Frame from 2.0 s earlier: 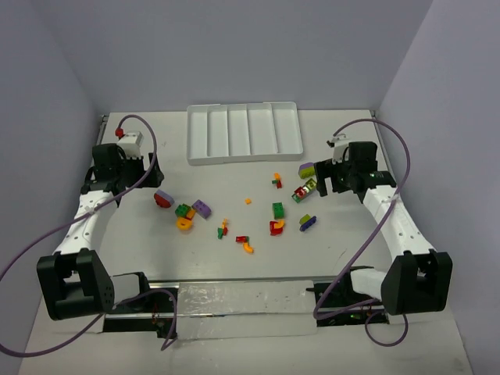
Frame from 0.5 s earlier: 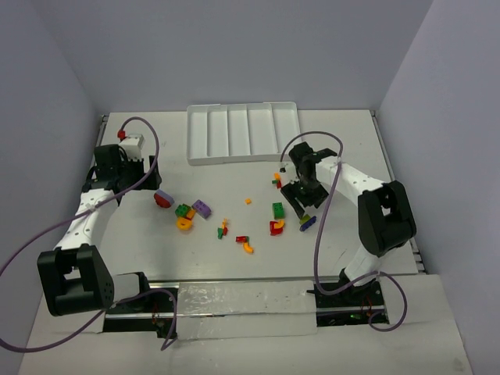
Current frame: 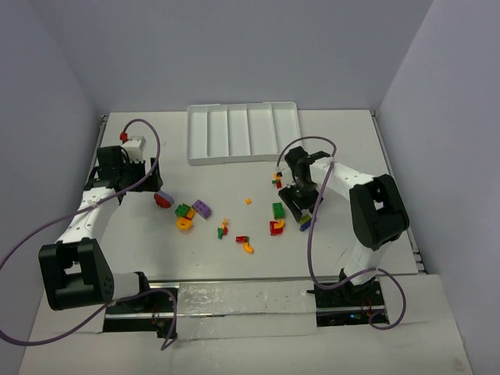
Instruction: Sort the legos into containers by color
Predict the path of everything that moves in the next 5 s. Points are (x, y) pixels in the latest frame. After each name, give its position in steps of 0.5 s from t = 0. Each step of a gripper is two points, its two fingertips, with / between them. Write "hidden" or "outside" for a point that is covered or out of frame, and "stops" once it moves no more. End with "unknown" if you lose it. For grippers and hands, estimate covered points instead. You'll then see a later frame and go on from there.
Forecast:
dark purple flat lego plate: (308, 223) (308, 223) (305, 219) (273, 158) (257, 158) (253, 163) (255, 162) (254, 164) (244, 179) hidden hidden
small lime green lego brick: (305, 219) (305, 219) (302, 213) (274, 154) (260, 155) (257, 158) (259, 157) (261, 155) (280, 136) hidden hidden
robot's left gripper: (138, 181)/(161, 182) (138, 182)/(162, 183) (141, 177)/(164, 178) (185, 145)/(205, 155) (224, 150)/(241, 159) (235, 153)/(252, 157) (244, 157)/(256, 159) (251, 159)/(257, 159) (242, 178)/(248, 179) (187, 113)/(196, 114) (185, 121)/(194, 121)
robot's right gripper: (297, 221)/(310, 212) (299, 223)/(308, 217) (298, 217)/(305, 212) (268, 140)/(276, 140) (248, 149)/(254, 155) (251, 151)/(257, 159) (253, 152)/(258, 159) (254, 151)/(259, 159) (279, 134)/(283, 141) (285, 111)/(293, 113) (283, 111)/(291, 111)

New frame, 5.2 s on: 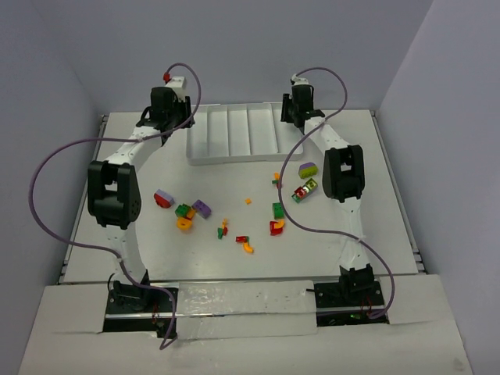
robot's left gripper: (184, 117)/(192, 118) (182, 115)/(190, 116) (187, 109)/(194, 110) (190, 118)/(198, 118) (184, 103)/(202, 104) (188, 139)/(201, 151) (209, 182)/(207, 199) (210, 197)/(204, 213) (205, 203)/(197, 221) (201, 198)/(191, 218) (202, 198)/(192, 214)
robot's right gripper: (282, 115)/(290, 115) (275, 102)/(296, 102) (278, 92)/(301, 93) (282, 106)/(305, 106) (282, 114)/(305, 112) (286, 130)/(309, 124) (289, 146)/(311, 140) (299, 147)/(320, 143) (300, 151)/(320, 147) (299, 152)/(319, 149) (299, 154)/(319, 151)

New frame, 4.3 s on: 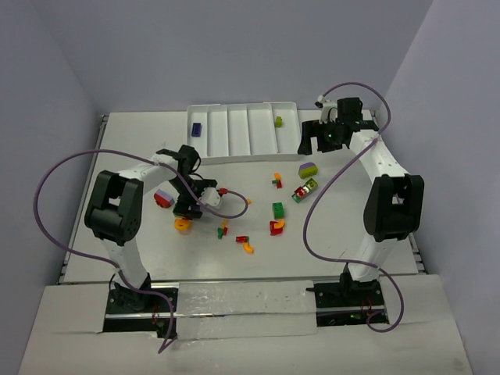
large purple lego brick: (198, 207) hidden hidden hidden hidden hidden hidden (197, 116) stops
robot's left gripper: (202, 199)/(192, 219) (202, 198)/(191, 216) (202, 203)/(196, 212) (212, 170)/(211, 179) (198, 110)/(205, 116) (194, 104)/(200, 110) (196, 106)/(204, 114) (176, 93)/(195, 107) (150, 159)/(162, 176) (157, 181)/(158, 203) (164, 187)/(159, 209)
robot's right gripper: (299, 152)/(319, 148) (299, 153)/(319, 150) (298, 154)/(318, 152) (298, 154)/(318, 151) (297, 153)/(317, 151) (296, 154)/(315, 153) (296, 153)/(315, 152) (296, 151)/(315, 150) (295, 156)/(314, 154) (292, 160)/(310, 158) (291, 161)/(310, 160)

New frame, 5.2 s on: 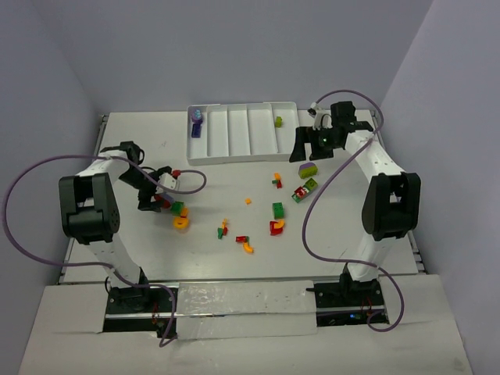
red curved lego brick: (162, 201) hidden hidden hidden (227, 195) hidden hidden (241, 175) (232, 149) (227, 147) (226, 147)
small lavender lego brick: (169, 199) hidden hidden hidden hidden hidden hidden (248, 173) (239, 148) (233, 146) (232, 146)
small lavender lego brick: (161, 194) hidden hidden hidden hidden hidden hidden (241, 166) (235, 140) (229, 138) (228, 138)
robot's left gripper: (166, 189)/(161, 211) (164, 195)/(160, 208) (162, 182)/(159, 194) (205, 173)/(200, 186) (223, 185)/(216, 197) (225, 187)/(217, 199) (229, 179)/(216, 204) (198, 145)/(207, 164) (217, 150)/(222, 151) (223, 143)/(224, 143) (224, 144)/(225, 144)
robot's right gripper: (290, 160)/(309, 159) (285, 163)/(304, 161) (272, 162)/(287, 163) (242, 167)/(251, 170) (228, 185)/(235, 189) (226, 193)/(230, 195) (227, 195)/(229, 197) (247, 173)/(249, 175) (239, 150)/(241, 151) (232, 152)/(234, 153) (232, 151)/(233, 151)

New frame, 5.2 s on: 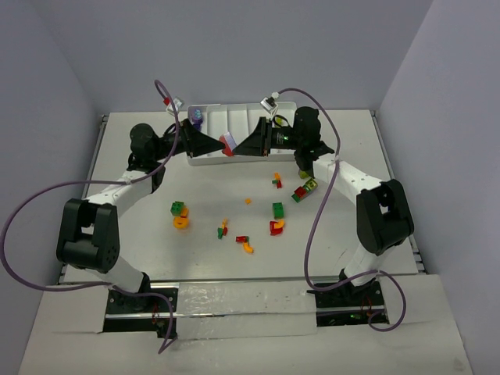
red curved lego brick: (226, 147) (203, 150) (180, 153) (171, 157) (170, 157) (170, 158) (175, 169) (185, 178) (186, 178) (171, 170) (158, 163)
small lavender lego brick: (233, 145) (224, 137) (215, 128) (199, 142) (198, 142) (192, 148) stops
small lavender lego brick: (228, 138) (204, 141) (180, 144) (171, 148) (170, 149) (170, 150) (177, 162) (188, 171) (192, 170) (197, 149) (203, 125)
robot's left gripper: (224, 144)/(225, 144) (212, 152)/(213, 151) (173, 151)/(176, 150) (165, 155)/(168, 154) (164, 156)/(168, 155) (164, 156)/(168, 155) (170, 167)/(173, 168) (183, 174)/(184, 176) (185, 174)/(186, 175) (160, 167)/(163, 168) (152, 160)/(157, 161)
robot's right gripper: (232, 151)/(233, 151) (234, 147)/(236, 148) (212, 131)/(217, 132) (197, 146)/(203, 146) (197, 143)/(203, 143) (191, 143)/(207, 143) (201, 139)/(207, 142) (184, 167)/(189, 163) (188, 170)/(189, 168) (198, 128)/(202, 127) (197, 137)/(204, 135)

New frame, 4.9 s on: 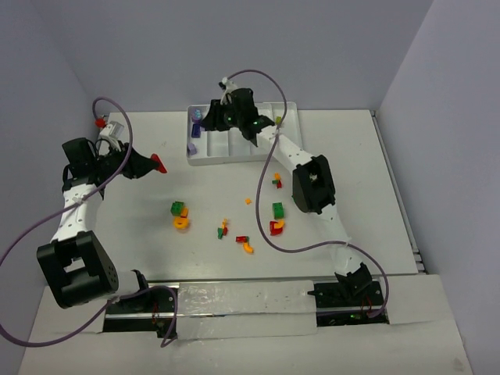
red curved lego brick: (159, 163) (155, 162) (170, 144) (200, 121) (216, 114) (216, 120) stops
small lavender lego brick: (203, 125) hidden (199, 151) stops
green and lime square lego stack: (177, 209) (177, 209) (177, 209) (177, 209) (177, 209) (177, 209) (177, 209) (177, 209) (177, 209) (176, 209) (188, 184)
robot's left gripper: (153, 161)/(159, 162) (150, 160)/(155, 160) (156, 153)/(163, 154) (196, 114)/(203, 115) (211, 110)/(218, 110) (203, 107)/(221, 109) (158, 119)/(182, 121) (165, 195)/(187, 197) (167, 202)/(185, 203) (170, 209)/(183, 210) (174, 198)/(182, 199)
robot's right gripper: (201, 125)/(207, 124) (193, 138)/(201, 136) (187, 137)/(206, 132) (287, 93)/(308, 96) (297, 126)/(319, 128) (296, 130)/(317, 131) (297, 134)/(318, 134) (296, 139)/(318, 139) (297, 141)/(318, 140) (297, 142)/(318, 141) (293, 143)/(314, 142)

